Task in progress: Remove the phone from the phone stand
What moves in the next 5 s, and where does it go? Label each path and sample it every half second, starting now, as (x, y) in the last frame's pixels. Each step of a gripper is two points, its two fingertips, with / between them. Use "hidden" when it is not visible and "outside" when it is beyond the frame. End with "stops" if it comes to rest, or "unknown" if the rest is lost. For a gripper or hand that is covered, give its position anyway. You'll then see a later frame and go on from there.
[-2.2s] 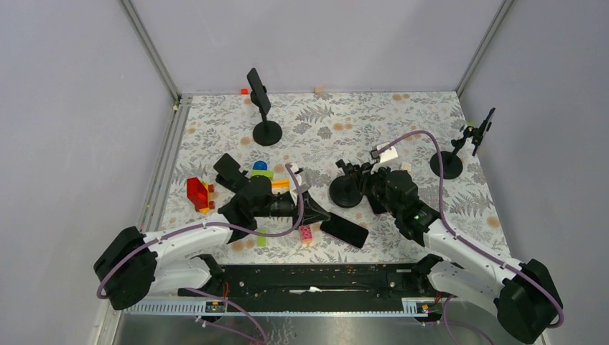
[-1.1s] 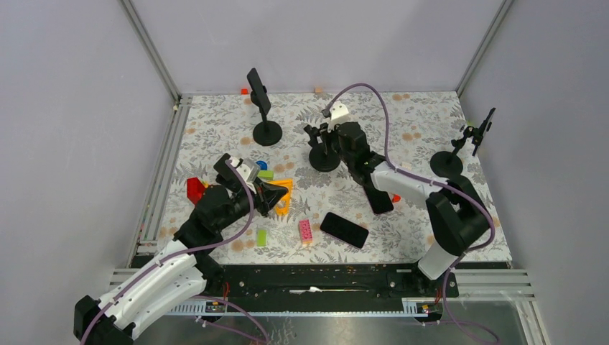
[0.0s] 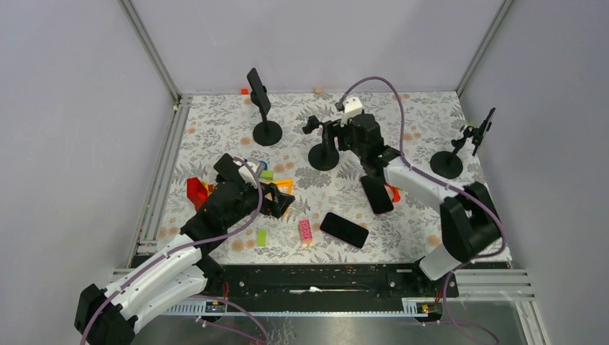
black smartphone: (344, 230) (344, 230) (344, 231) (344, 232) (339, 237) (336, 237) (336, 227) (347, 208) (349, 203) stops
robot's left gripper: (275, 187)/(294, 196) (267, 176)/(291, 183) (261, 174)/(286, 181) (259, 175)/(285, 183) (259, 175)/(285, 183) (254, 174)/(280, 181) (235, 175)/(263, 179) (233, 178)/(262, 182) (236, 181)/(264, 184) (244, 166)/(270, 168) (237, 158)/(263, 157)
robot's right gripper: (326, 135)/(346, 128) (337, 188)/(358, 177) (338, 226)/(358, 216) (331, 233)/(352, 223) (327, 240)/(350, 229) (325, 240)/(345, 231) (324, 229)/(346, 221) (338, 203)/(360, 201) (340, 195)/(367, 192) (347, 191)/(375, 187) (348, 190)/(375, 182)

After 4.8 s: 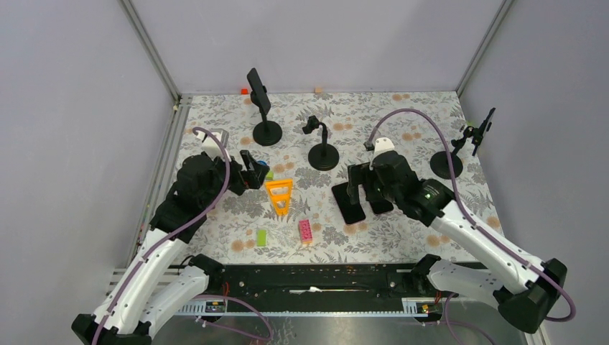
robot's left gripper: (242, 165)/(268, 166) (227, 121)/(248, 114) (226, 106)/(239, 101) (238, 110)/(247, 108) (243, 113)/(252, 111) (249, 109)/(257, 107) (252, 103)/(260, 101) (257, 102)/(264, 100) (263, 97)/(264, 96) (263, 101)/(264, 100) (260, 104)/(261, 103)
robot's right gripper: (348, 190)/(376, 183) (350, 196)/(376, 188) (352, 199)/(378, 192) (352, 200)/(377, 194) (350, 201)/(376, 194) (351, 202)/(376, 195) (352, 202)/(377, 196) stops

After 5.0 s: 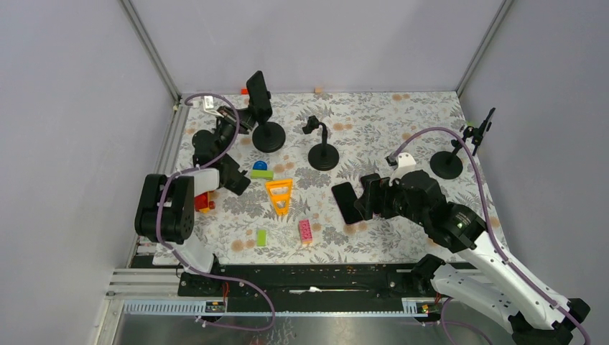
black round-base phone stand: (267, 125) (288, 167) (310, 199) (328, 195) (323, 201) (312, 204) (310, 204) (310, 204) (310, 204) (310, 204) (324, 208)
black smartphone: (259, 96) (280, 143) (307, 181) (338, 177) (336, 184) (320, 183) (317, 183) (317, 183) (317, 183) (317, 182) (323, 186)
robot's left gripper: (261, 105)/(262, 105) (284, 150)/(285, 150) (309, 184)/(310, 185) (336, 179)/(337, 180) (332, 185)/(333, 186) (316, 187)/(317, 188) (313, 186)/(314, 187) (313, 186)/(314, 187) (313, 187)/(315, 187) (313, 187)/(315, 188) (314, 193)/(320, 203)
robot's right gripper: (355, 203)/(381, 196) (348, 191)/(370, 181) (344, 189)/(363, 179) (355, 193)/(374, 182) (355, 192)/(375, 182) (335, 196)/(355, 184) (314, 192)/(333, 175) (306, 187)/(326, 172) (303, 181)/(321, 170) (303, 182)/(320, 170) (309, 191)/(322, 173)

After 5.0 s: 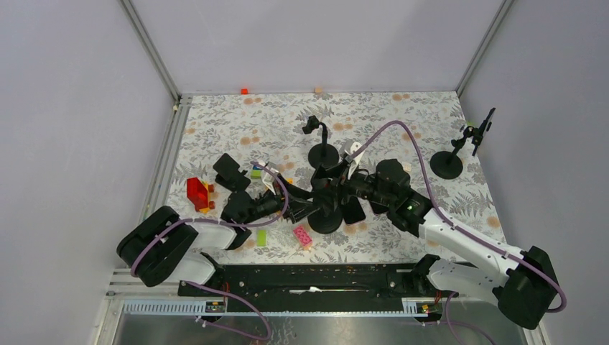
black round-base phone stand: (325, 209) (321, 226) (320, 227) (321, 227) (324, 227) (328, 227) stops
black smartphone: (324, 187) (319, 202) (319, 203) (320, 203) (321, 203) (322, 203) stops
robot's left gripper: (315, 194)/(320, 205) (315, 198)/(316, 214) (316, 206)/(316, 225) (317, 210)/(318, 229) (323, 209)/(323, 225) (326, 213)/(326, 220) (326, 214)/(326, 221) (326, 213)/(326, 220) (326, 213)/(326, 220) (327, 209)/(327, 222) (330, 212)/(331, 218)
robot's right gripper: (310, 193)/(321, 174) (315, 218)/(316, 194) (317, 220)/(317, 196) (317, 220)/(317, 196) (317, 220)/(318, 196) (318, 218)/(320, 194) (320, 219)/(321, 195) (319, 220)/(321, 194) (319, 218)/(320, 195) stops

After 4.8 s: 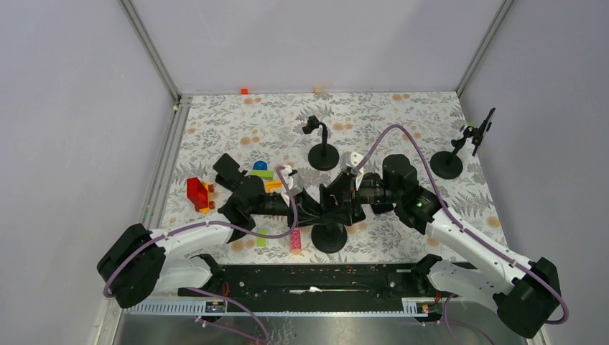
black round-base phone stand: (329, 227) (331, 225) (333, 224) (336, 225) (338, 230) (337, 237) (332, 238) (324, 226) (316, 212) (308, 198) (296, 175)
black smartphone: (324, 201) (326, 197) (327, 194) (330, 195) (338, 204) (345, 218) (351, 220) (357, 199) (353, 197) (341, 210) (329, 214)
robot's left gripper: (329, 214)/(329, 219) (330, 212)/(330, 218) (334, 211)/(334, 217) (337, 213)/(336, 219) (337, 221)/(337, 228) (338, 228)/(337, 236) (338, 224)/(337, 230) (327, 204)/(327, 209) (316, 200)/(317, 205) (303, 185)/(305, 189) (288, 161)/(291, 163)
robot's right gripper: (319, 217)/(321, 194) (320, 211)/(323, 190) (321, 206)/(321, 186) (324, 205)/(323, 186) (334, 213)/(331, 192) (340, 222)/(336, 199) (347, 222)/(343, 197) (347, 206)/(352, 183) (346, 187)/(361, 178) (328, 207)/(345, 200) (318, 210)/(335, 203)

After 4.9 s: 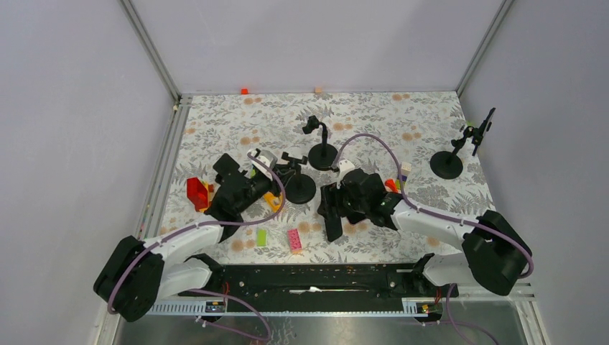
black round-base phone stand: (299, 180) (285, 152) (284, 148) stops
black smartphone: (331, 215) (321, 208) (322, 210) stops
robot's left gripper: (291, 166)/(294, 168) (275, 139)/(275, 139) (270, 130)/(274, 132) (266, 129)/(277, 133) (260, 123)/(277, 129) (242, 131)/(261, 134) (264, 138)/(282, 147) (311, 136)/(323, 154) (316, 144)/(326, 162) stops
robot's right gripper: (318, 210)/(336, 203) (308, 204)/(326, 196) (309, 209)/(327, 199) (309, 209)/(326, 199) (308, 211)/(329, 200) (328, 173)/(353, 167) (430, 137)/(456, 154) (488, 120)/(517, 141) (479, 121)/(507, 134) (478, 119)/(493, 126) (487, 122)/(488, 122)

